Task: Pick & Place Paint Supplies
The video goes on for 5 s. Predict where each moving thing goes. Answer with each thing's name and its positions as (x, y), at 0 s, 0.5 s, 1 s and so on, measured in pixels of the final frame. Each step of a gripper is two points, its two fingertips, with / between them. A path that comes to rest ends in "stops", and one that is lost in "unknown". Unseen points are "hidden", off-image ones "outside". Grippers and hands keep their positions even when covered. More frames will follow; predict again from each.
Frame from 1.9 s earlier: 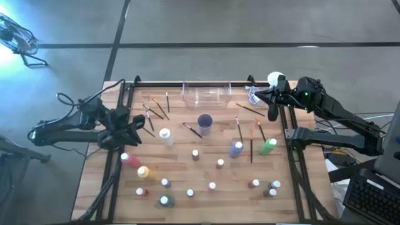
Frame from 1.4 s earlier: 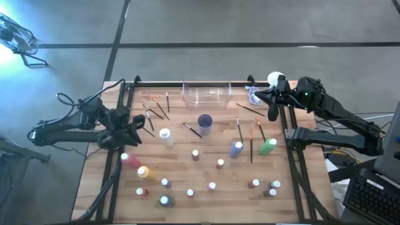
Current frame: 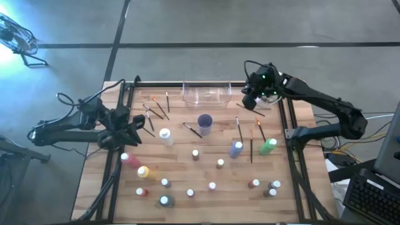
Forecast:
robot's right gripper: (241, 92)/(242, 91) (237, 98)/(239, 93) (238, 104)/(240, 97) (245, 108)/(246, 103) (242, 107)/(243, 103) (239, 106)/(240, 101) (239, 107)/(239, 103) stops

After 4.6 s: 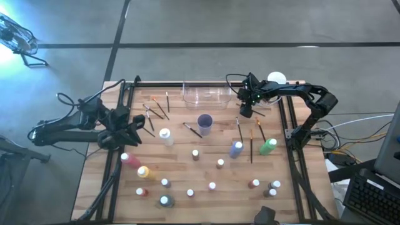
black paintbrush with brown tip: (251, 110) (251, 110) (251, 110) (251, 109) (252, 107) (253, 102) (252, 92) (241, 89) (225, 98) (211, 103) (207, 109)
robot's right gripper: (239, 108)/(240, 103) (239, 109)/(240, 105) (239, 109)/(240, 107) (240, 108)/(240, 108) (241, 105)/(241, 105) (241, 98)/(241, 98) (243, 83)/(243, 83) (237, 82)/(237, 82) (225, 93)/(225, 93) (211, 98)/(211, 98) (208, 107)/(208, 107)

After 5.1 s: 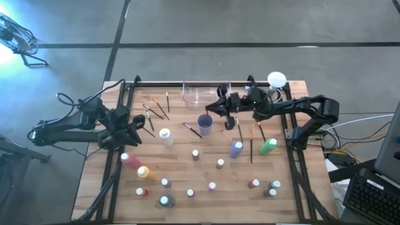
black paintbrush with brown tip: (207, 111) (202, 115) (203, 117) (204, 120) stops
robot's right gripper: (207, 107)/(207, 107) (202, 111)/(202, 111) (201, 115)/(201, 115) (201, 116)/(201, 116) (201, 119)/(201, 119) (201, 120)/(201, 117) (200, 119)/(199, 114) (216, 108)/(217, 104) (255, 98)/(257, 96) (254, 113)/(258, 109) (248, 122)/(253, 119)

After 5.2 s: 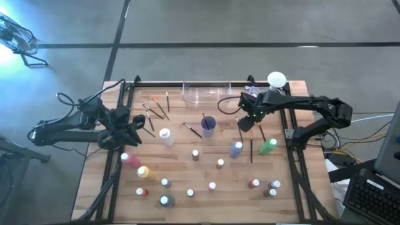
robot's right gripper: (246, 124)/(250, 122) (249, 130)/(254, 127) (248, 131)/(252, 129) (248, 130)/(250, 129) (249, 130)/(249, 129) (249, 130)/(249, 130) (248, 131)/(249, 130) (248, 133)/(251, 131) (249, 131)/(251, 130) (250, 132)/(254, 129) (251, 135)/(254, 133)

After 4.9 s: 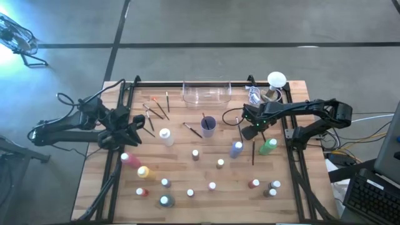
black paintbrush with orange tip: (254, 149) (255, 149) (256, 148) (247, 135) (236, 119) (225, 106) (211, 108) (200, 112) (206, 115) (209, 119) (210, 122)
robot's right gripper: (251, 134)/(255, 132) (253, 135)/(255, 134) (251, 133)/(251, 133) (243, 123)/(243, 123) (231, 100)/(231, 100) (217, 89)/(217, 89) (205, 95)/(205, 95) (196, 102)/(196, 102) (208, 104)/(208, 104) (209, 109)/(209, 109) (209, 114)/(209, 113)

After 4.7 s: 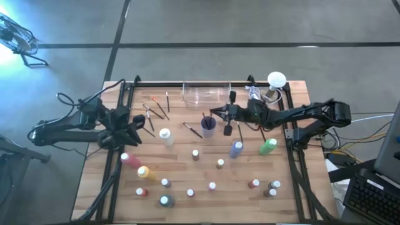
robot's right gripper: (211, 110)/(211, 110) (207, 115)/(207, 115) (207, 117)/(207, 117) (207, 115)/(208, 110) (224, 97)/(228, 91) (248, 93)/(253, 89) (255, 103)/(262, 100) (255, 113)/(260, 110) (254, 115)/(260, 113) stops

